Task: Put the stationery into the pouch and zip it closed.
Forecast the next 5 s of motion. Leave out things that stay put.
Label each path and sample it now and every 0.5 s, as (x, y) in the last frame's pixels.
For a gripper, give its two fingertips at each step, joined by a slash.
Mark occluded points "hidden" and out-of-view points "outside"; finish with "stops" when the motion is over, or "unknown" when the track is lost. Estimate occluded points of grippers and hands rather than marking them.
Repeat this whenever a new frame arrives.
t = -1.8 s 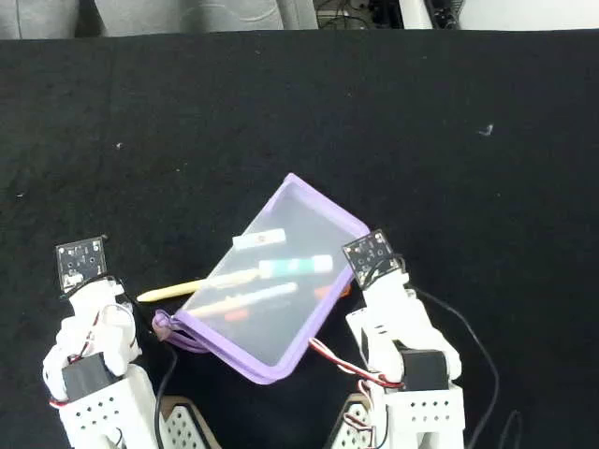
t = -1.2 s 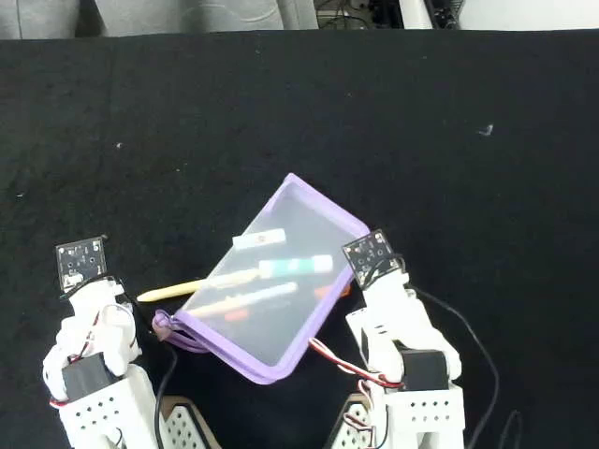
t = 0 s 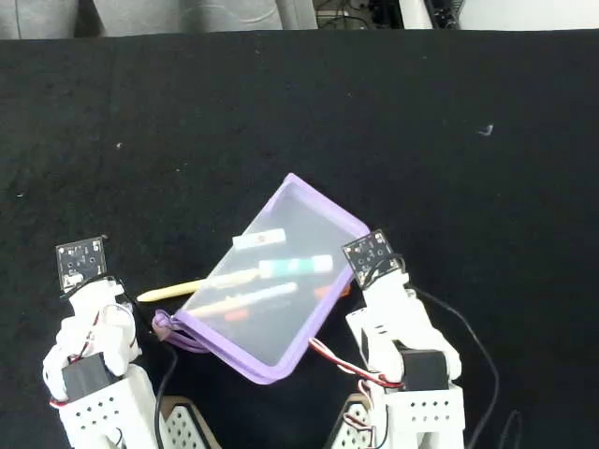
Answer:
purple mesh zipper pouch: (276, 278) (276, 278) (276, 278) (276, 278) (276, 278) (276, 278) (276, 278) (276, 278) (281, 276) (313, 246) (330, 241)
right gripper: (369, 279)/(359, 283) (369, 279)/(359, 283) (371, 275)/(359, 282) (369, 229)/(332, 255) (263, 300)/(253, 344) (249, 292)/(234, 341) (258, 265)/(231, 314) (204, 295)/(193, 336) (216, 347)/(209, 366) (232, 308)/(226, 321) (243, 265)/(229, 292)

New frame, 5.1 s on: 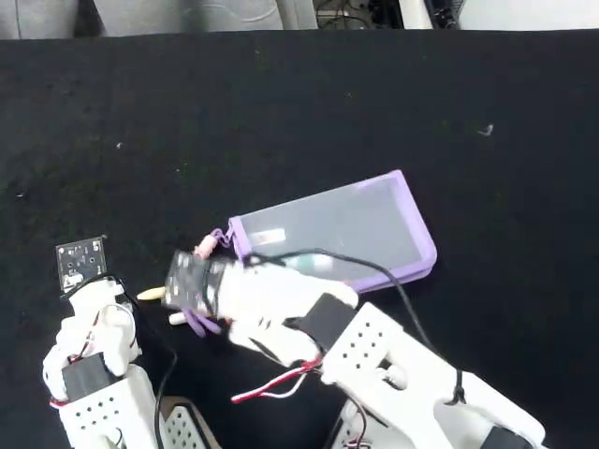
purple mesh zipper pouch: (332, 241) (332, 241) (332, 241) (335, 238) (331, 240) (329, 241) (329, 241) (312, 232) (294, 223) (295, 217) (315, 239)
right gripper: (245, 257)/(229, 288) (248, 189)/(220, 207) (244, 200)/(211, 206) (241, 212)/(208, 216) (230, 217)/(200, 221) (225, 223)/(204, 228) (221, 229)/(212, 234) (210, 215)/(201, 220) (200, 201)/(191, 207) (207, 190)/(200, 197) (237, 241)/(231, 249)

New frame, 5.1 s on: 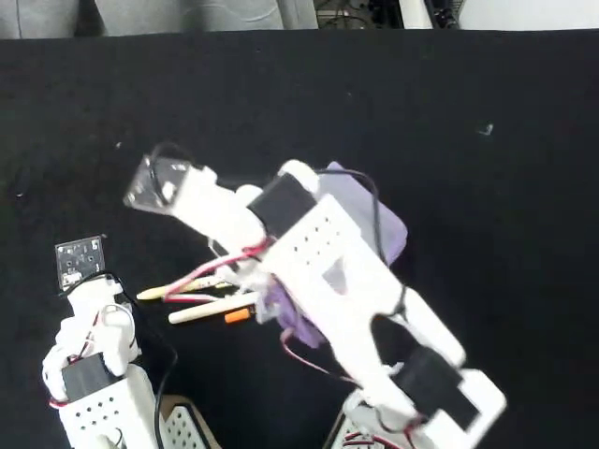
purple mesh zipper pouch: (320, 244) (328, 250) (336, 244) (344, 237) (352, 234) (357, 234) (365, 235) (369, 236) (376, 231) stops
left gripper: (103, 290)/(94, 292) (103, 290)/(94, 292) (126, 279)/(118, 279) (191, 257)/(184, 254) (229, 252)/(222, 247) (247, 257)/(234, 240) (271, 292)/(240, 245) (278, 298)/(241, 247) (279, 296)/(242, 249) (298, 304)/(266, 253) (297, 296)/(264, 240)
right gripper: (243, 254)/(239, 263) (271, 283)/(268, 292) (271, 293)/(268, 302) (280, 288)/(276, 297) (284, 287)/(281, 297) (288, 288)/(284, 298) (294, 287)/(291, 296) (298, 289)/(294, 299) (306, 283)/(302, 293) (309, 280)/(305, 289) (312, 280)/(308, 289)

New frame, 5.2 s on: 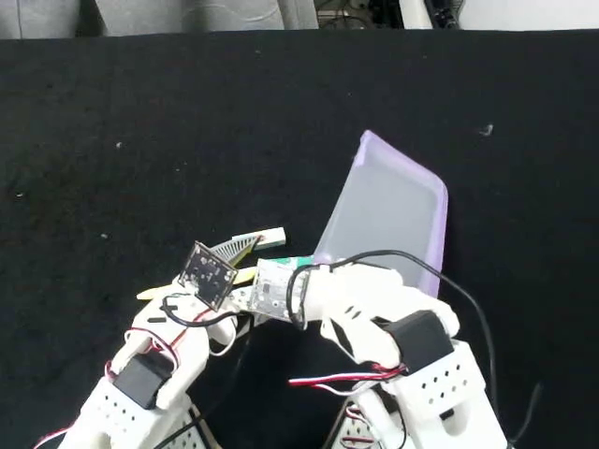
purple mesh zipper pouch: (380, 228) (379, 230) (398, 216) (433, 213) (428, 219) (425, 219) stops
left gripper: (297, 293)/(263, 235) (297, 293)/(263, 235) (307, 277)/(259, 241) (306, 280)/(256, 246) stops
right gripper: (313, 280)/(309, 289) (312, 280)/(308, 289) (343, 257)/(337, 265) (386, 261)/(378, 272) (384, 272)/(370, 297) (374, 278)/(360, 316) (375, 278)/(361, 316) (379, 277)/(366, 311) (383, 276)/(371, 306) (387, 275)/(376, 300) (383, 270)/(375, 288)

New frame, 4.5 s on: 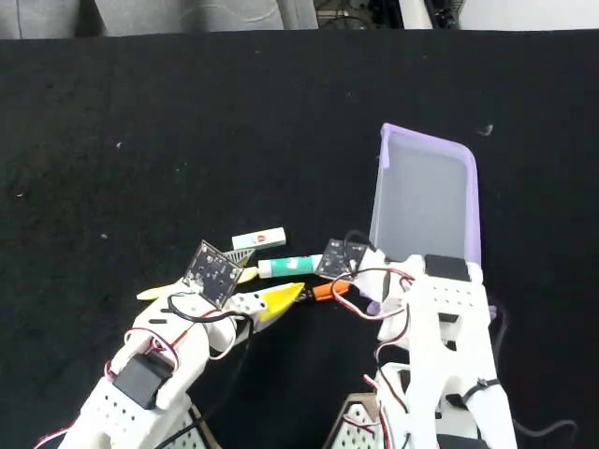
purple mesh zipper pouch: (425, 216) (424, 216) (422, 215) (426, 208) (398, 211) (377, 225) (367, 233) stops
left gripper: (305, 283)/(256, 248) (305, 283)/(256, 248) (305, 283)/(256, 248) (304, 285)/(256, 248) (304, 285)/(256, 248) (303, 291)/(250, 247) (301, 296)/(245, 246) (302, 297)/(244, 247) stops
right gripper: (387, 275)/(376, 300) (383, 270)/(375, 288) (380, 265)/(375, 276) (383, 242)/(379, 252) (343, 252)/(338, 261) (317, 272)/(313, 281) (306, 284)/(302, 293) stops

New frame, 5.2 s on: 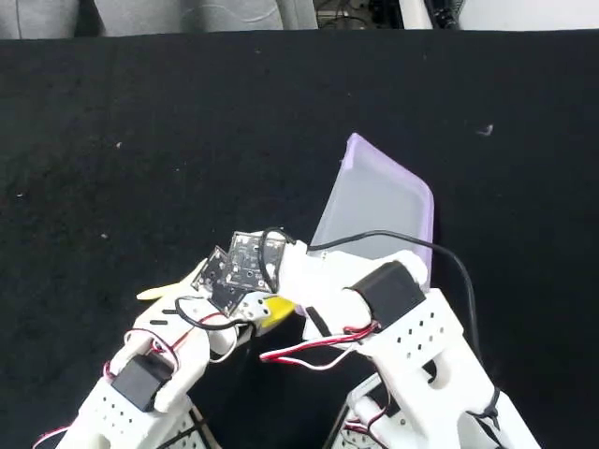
purple mesh zipper pouch: (366, 232) (369, 233) (368, 231) (360, 228) (343, 219) (326, 209) (311, 196) (309, 193) (308, 193) (304, 195) (302, 195)
left gripper: (303, 301)/(246, 245) (307, 291)/(252, 245) (308, 282)/(255, 240) (293, 266)/(256, 239) (265, 239)/(247, 226) (244, 220)/(238, 215) (233, 213)/(227, 209) (231, 210)/(225, 206) (229, 209)/(222, 205) (225, 208)/(219, 204) (224, 208)/(217, 204)
right gripper: (307, 284)/(303, 294) (315, 275)/(312, 284) (315, 274)/(312, 283) (316, 268)/(312, 277) (320, 259)/(316, 269) (335, 245)/(330, 254) (366, 223)/(360, 230) (375, 213)/(369, 221) (373, 210)/(367, 218) (366, 211)/(359, 218) (362, 211)/(356, 219)

